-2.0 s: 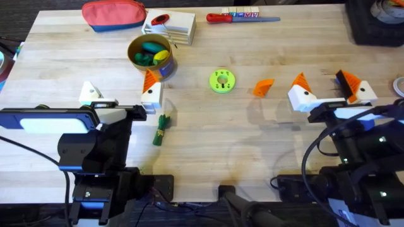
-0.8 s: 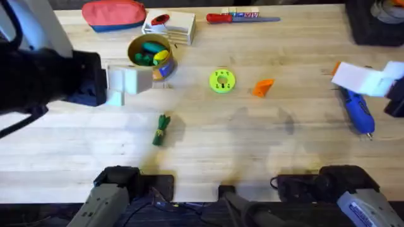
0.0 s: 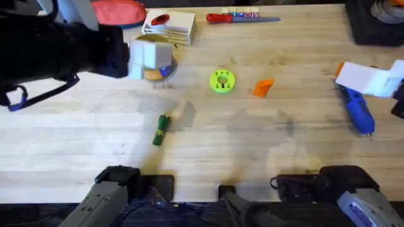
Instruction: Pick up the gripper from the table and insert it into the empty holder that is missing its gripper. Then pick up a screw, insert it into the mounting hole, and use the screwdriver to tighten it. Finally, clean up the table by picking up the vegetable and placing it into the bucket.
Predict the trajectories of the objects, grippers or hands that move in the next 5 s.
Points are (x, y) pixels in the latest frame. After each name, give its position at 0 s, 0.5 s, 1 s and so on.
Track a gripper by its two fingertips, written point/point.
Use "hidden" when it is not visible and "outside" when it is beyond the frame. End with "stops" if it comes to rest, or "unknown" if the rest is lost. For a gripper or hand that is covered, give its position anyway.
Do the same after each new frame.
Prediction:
orange gripper finger: (263, 88) (263, 88) (263, 88) (263, 88) (263, 88) (263, 88) (263, 88) (263, 88) (263, 88) (263, 87) (247, 89)
left gripper: (151, 73)/(169, 62) (162, 60)/(179, 47) (166, 72)/(209, 92) (169, 86)/(219, 117) (173, 88)/(221, 120) (175, 89)/(223, 122) (181, 93)/(226, 131) (185, 95)/(228, 136) stops
right gripper: (336, 73)/(372, 67) (336, 73)/(372, 67) (336, 73)/(372, 67) (336, 73)/(372, 67) (336, 73)/(372, 67) (335, 74)/(370, 68) (305, 76)/(333, 68) (264, 88)/(288, 74) (261, 90)/(275, 77) (265, 88)/(271, 79) (251, 86)/(254, 86)

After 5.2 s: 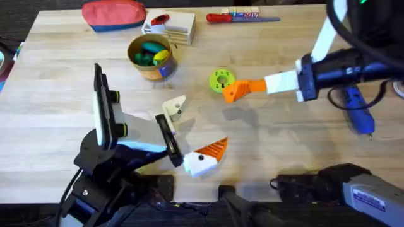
orange gripper finger: (236, 91) (214, 104) (199, 106) (195, 105) (193, 101) (184, 102) (176, 99) (170, 96) (168, 94) (169, 95) (173, 96)
left gripper: (185, 95)/(228, 137) (185, 95)/(228, 137) (185, 95)/(228, 137) (185, 94)/(228, 136) (184, 92)/(228, 135) (179, 90)/(225, 128) (172, 88)/(220, 117) (166, 85)/(216, 110) (163, 83)/(215, 105) (169, 83)/(215, 105) (190, 84)/(218, 109)
right gripper: (241, 86)/(243, 89) (221, 97)/(225, 103) (208, 98)/(212, 105) (203, 96)/(208, 103) (200, 90)/(205, 97) (189, 91)/(193, 97) (181, 88)/(185, 95) (174, 83)/(179, 91) (171, 80)/(176, 88) (170, 81)/(178, 93) (166, 82)/(185, 102)

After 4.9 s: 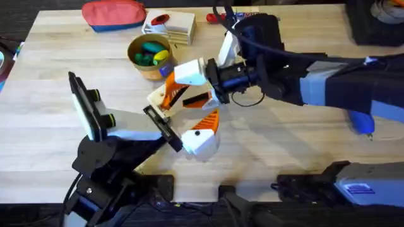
orange gripper finger: (172, 96) (183, 102) (193, 108) (196, 111) (195, 111) (194, 110) (190, 108) (186, 106) stops
left gripper: (189, 84)/(218, 108) (202, 92)/(224, 125) (213, 102)/(230, 141) (216, 106)/(231, 147) (216, 106)/(230, 147) (214, 104)/(230, 144) (210, 101)/(228, 138) (206, 98)/(226, 132) (203, 96)/(224, 127) (201, 94)/(224, 124) (203, 96)/(225, 127)
right gripper: (166, 83)/(183, 103) (185, 82)/(200, 98) (201, 90)/(208, 99) (202, 100)/(207, 104) (199, 104)/(204, 109) (195, 106)/(200, 110) (190, 103)/(196, 108) (186, 101)/(192, 106) (182, 99)/(188, 105) (180, 97)/(187, 103) (180, 96)/(190, 103)

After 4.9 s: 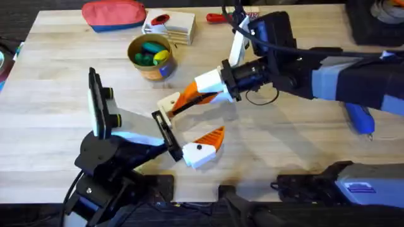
orange gripper finger: (183, 103) (189, 107) (192, 108) (192, 108) (192, 108) (192, 108) (192, 108) (192, 108) (193, 109) (195, 113) (195, 113)
small black screw: hidden hidden hidden (223, 86) hidden hidden hidden hidden (222, 61) hidden hidden
left gripper: (201, 95)/(224, 125) (209, 103)/(228, 135) (211, 106)/(230, 139) (211, 106)/(230, 139) (211, 106)/(230, 139) (211, 106)/(230, 139) (211, 106)/(230, 139) (211, 106)/(230, 139) (212, 107)/(230, 141) (215, 111)/(231, 148) (215, 112)/(231, 149)
right gripper: (180, 96)/(189, 103) (182, 93)/(194, 101) (198, 79)/(211, 81) (218, 79)/(233, 71) (217, 90)/(227, 79) (220, 89)/(227, 81) (221, 85)/(224, 82) (222, 72)/(225, 71) (215, 63)/(218, 64) (188, 93)/(190, 92) (178, 105)/(181, 103)

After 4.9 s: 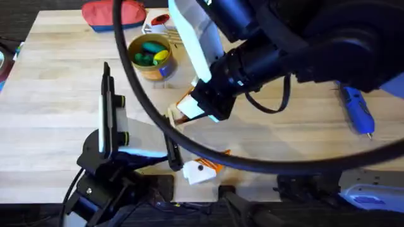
orange gripper finger: (195, 113) (195, 113) (195, 113) (195, 114) (195, 113) (196, 115) (198, 119) (202, 125) stops
small black screw: hidden hidden hidden hidden (184, 107) (184, 110) (186, 116) (188, 125) (189, 129) stops
left gripper: (215, 112)/(231, 149) (215, 112)/(231, 149) (215, 112)/(231, 150) (215, 113)/(231, 151) (215, 112)/(231, 150) (216, 115)/(229, 147) (218, 120)/(227, 142) (221, 126)/(224, 134) (222, 129)/(223, 131) stops
right gripper: (178, 105)/(181, 103) (180, 106)/(182, 104) (181, 108)/(184, 106) (177, 117)/(189, 99) (184, 113)/(212, 67) (246, 129)/(271, 83) (274, 138)/(298, 96) (278, 143)/(304, 106) (298, 116)/(322, 93) (325, 85)/(341, 73) (337, 83)/(350, 71)

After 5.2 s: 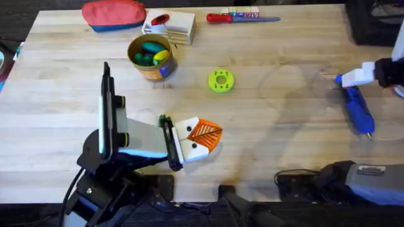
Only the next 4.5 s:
blue electric screwdriver: (355, 105) (355, 105) (351, 103) (378, 66) (357, 33) (287, 39) (219, 50) (206, 55) (201, 59) (199, 58)
right gripper: (338, 86)/(352, 74) (330, 93)/(356, 81) (336, 88)/(354, 82) (386, 35)/(394, 38) (377, 4)/(389, 5) (303, 10)/(322, 0) (212, 41)/(237, 18) (192, 50)/(219, 26) (187, 52)/(212, 28) (186, 49)/(210, 25)

